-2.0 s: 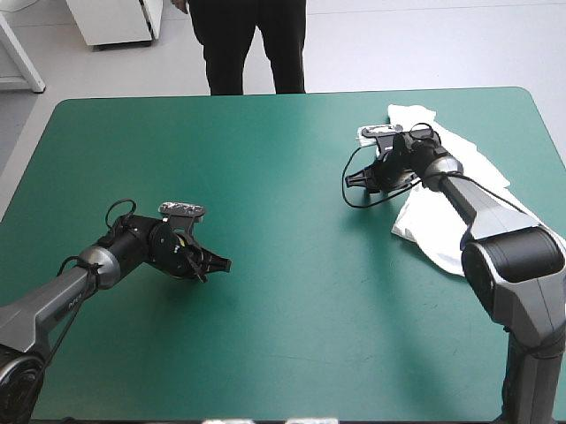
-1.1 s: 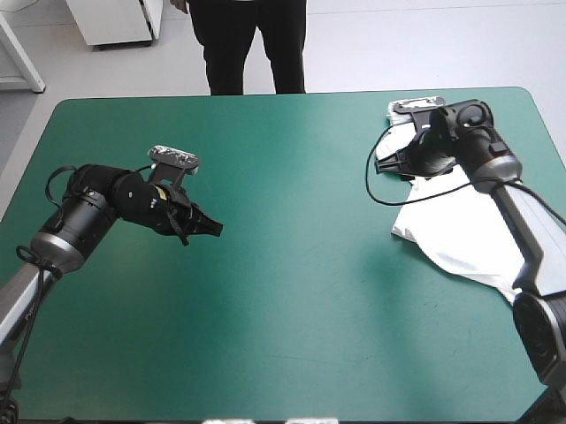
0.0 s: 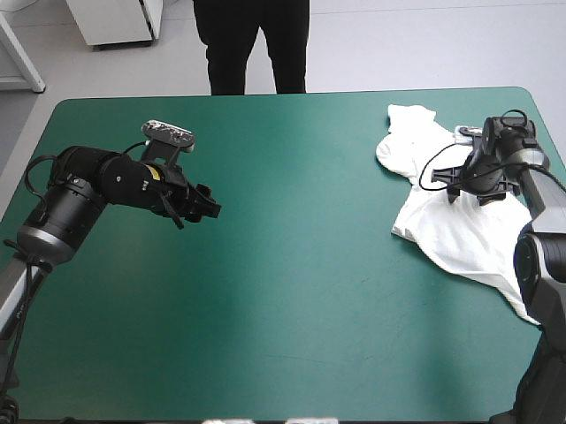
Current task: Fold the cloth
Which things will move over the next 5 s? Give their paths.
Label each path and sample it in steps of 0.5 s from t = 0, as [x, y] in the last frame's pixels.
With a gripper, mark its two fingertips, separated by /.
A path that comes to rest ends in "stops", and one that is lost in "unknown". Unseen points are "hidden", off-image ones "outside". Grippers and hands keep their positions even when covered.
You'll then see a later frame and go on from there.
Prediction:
white cloth garment: [461, 215] [459, 213] [417, 230] [374, 248] [334, 268] [322, 282] stops
left gripper: [180, 177]/[207, 188] [180, 174]/[207, 186] [179, 173]/[206, 185] [178, 172]/[204, 184] [176, 171]/[202, 184] [173, 172]/[198, 185] [179, 178]/[204, 190] [191, 188]/[216, 199] [222, 208]/[243, 220] [243, 224]/[251, 229] [247, 228]/[251, 231]
right gripper: [452, 201]/[483, 204] [457, 202]/[466, 202] [401, 228]/[408, 227] [343, 253]/[350, 251] [294, 281]/[300, 278] [293, 281]/[308, 274] [348, 261]/[378, 250] [432, 269]/[466, 265] [453, 271]/[487, 269] [451, 271]/[486, 269] [441, 276]/[474, 276]

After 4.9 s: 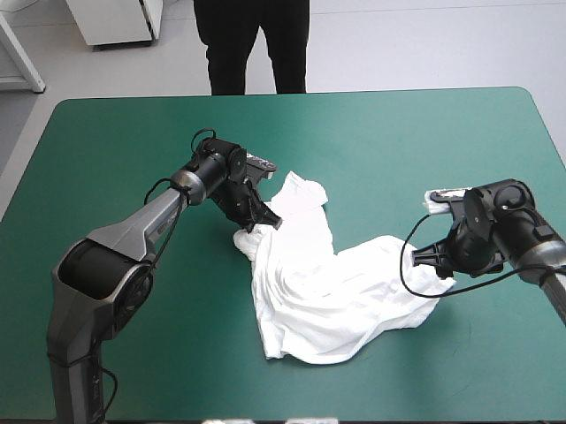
white cloth garment: [325, 282] [326, 282] [328, 282] [325, 273] [322, 265] [319, 199] [313, 146] [307, 201] [310, 242] [311, 250] [311, 250]
left gripper: [247, 228]/[251, 231] [247, 228]/[251, 231] [246, 227]/[251, 230] [236, 202]/[240, 204] [225, 176]/[230, 179] [166, 85]/[173, 88] [98, 3]/[108, 6] [153, 66]/[161, 69] [217, 150]/[223, 154] [226, 180]/[231, 183] [224, 173]/[235, 177]
right gripper: [441, 276]/[474, 275] [440, 281]/[470, 284] [447, 284]/[456, 284] [452, 252]/[459, 251] [456, 220]/[462, 218] [501, 120]/[507, 114] [550, 23]/[555, 15] [501, 81]/[505, 76] [436, 155]/[441, 152] [414, 170]/[419, 169] [404, 166]/[419, 166]

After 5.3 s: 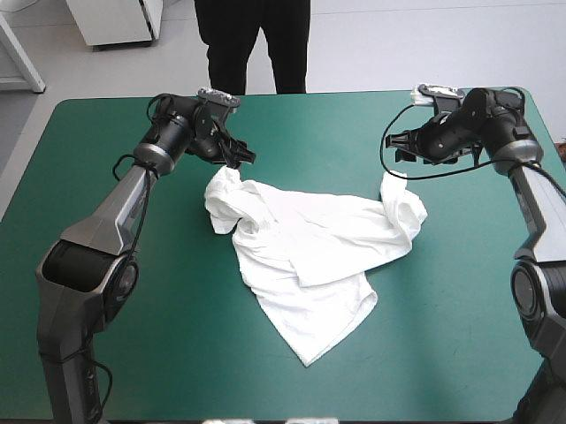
white cloth garment: [311, 250] [311, 250] [311, 250] [312, 250] [312, 251] [312, 251] [312, 251] [312, 251] [314, 246] [314, 193] [335, 112]
left gripper: [218, 159]/[238, 165] [205, 145]/[227, 151] [195, 169]/[218, 176] [207, 183]/[221, 188] [222, 192]/[227, 193] [222, 192]/[227, 193] [222, 192]/[227, 193] [222, 192]/[227, 193] [221, 182]/[226, 184] [192, 104]/[198, 107] [108, 14]/[117, 16]
right gripper: [398, 159]/[427, 160] [412, 165]/[445, 166] [418, 182]/[450, 184] [418, 192]/[450, 193] [411, 209]/[443, 209] [359, 290]/[389, 277] [357, 306]/[384, 295] [356, 314]/[374, 307] [363, 292]/[370, 290] [410, 193]/[418, 188] [513, 49]/[517, 47]

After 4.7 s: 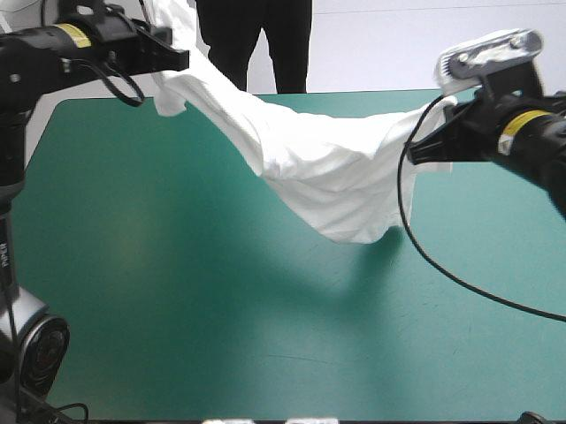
white cloth garment: [311, 144] [353, 88] [323, 121] [303, 170] [306, 221] [313, 235] stops
left gripper: [162, 33]/[170, 36] [68, 1]/[79, 1] [105, 12]/[114, 16] [149, 60]/[156, 66] [191, 143]/[197, 147] [209, 176]/[214, 179] [209, 194]/[214, 197] [195, 187]/[217, 193] [172, 162]/[197, 168] [170, 200]/[194, 208] [174, 216]/[200, 221]
right gripper: [445, 114]/[453, 108] [563, 2]/[564, 2] [481, 51]/[486, 46] [416, 108]/[424, 100] [392, 161]/[399, 156] [383, 186]/[390, 184] [389, 192]/[395, 191] [384, 191]/[410, 190] [391, 179]/[421, 176] [407, 188]/[438, 185] [411, 191]/[442, 186]

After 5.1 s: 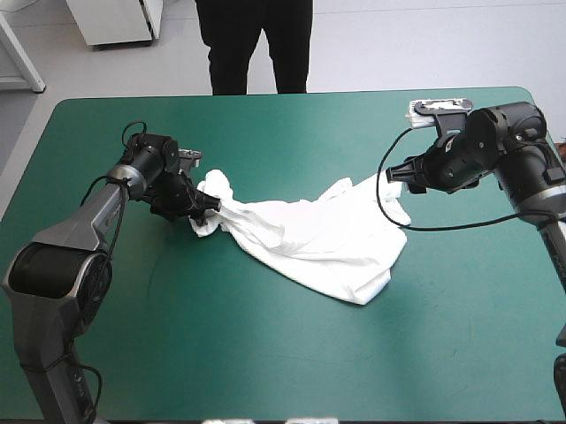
white cloth garment: [315, 235] [315, 235] [315, 235] [315, 235] [315, 235] [314, 233] [307, 215] [308, 123] [302, 142] [304, 205] [312, 234]
left gripper: [174, 217]/[202, 223] [194, 217]/[202, 220] [197, 216]/[203, 219] [197, 216]/[203, 219] [197, 216]/[203, 219] [195, 212]/[200, 214] [168, 161]/[174, 164] [99, 38]/[107, 40] [90, 32]/[99, 39] [139, 112]/[146, 119] [184, 175]/[190, 179]
right gripper: [411, 191]/[442, 186] [411, 191]/[442, 186] [401, 233]/[435, 231] [373, 273]/[404, 271] [365, 286]/[387, 284] [369, 279]/[376, 278] [398, 217]/[405, 214] [475, 80]/[483, 73] [456, 87]/[465, 78] [413, 149]/[420, 142] [395, 182]/[402, 179]

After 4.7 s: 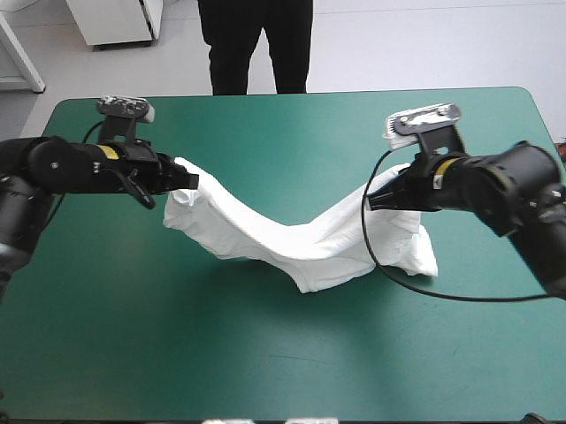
white cloth garment: [310, 235] [315, 233] [318, 232] [318, 232] [318, 232] [318, 232] [318, 232] [318, 232] [318, 232] [319, 226] [321, 186]
left gripper: [176, 166]/[182, 170] [192, 184]/[198, 188] [194, 191]/[203, 194] [172, 180]/[191, 185] [171, 185]/[195, 190] [186, 199]/[209, 204] [201, 205]/[213, 208] [208, 205]/[213, 208] [208, 205]/[213, 208] [203, 194]/[208, 197] [172, 125]/[179, 129]
right gripper: [398, 176]/[405, 171] [392, 188]/[398, 186] [391, 195]/[403, 193] [399, 191]/[424, 188] [409, 190]/[440, 186] [414, 191]/[445, 186] [415, 191]/[446, 186] [412, 217]/[443, 215] [406, 258]/[433, 257] [407, 255]/[418, 253] [433, 180]/[443, 176]

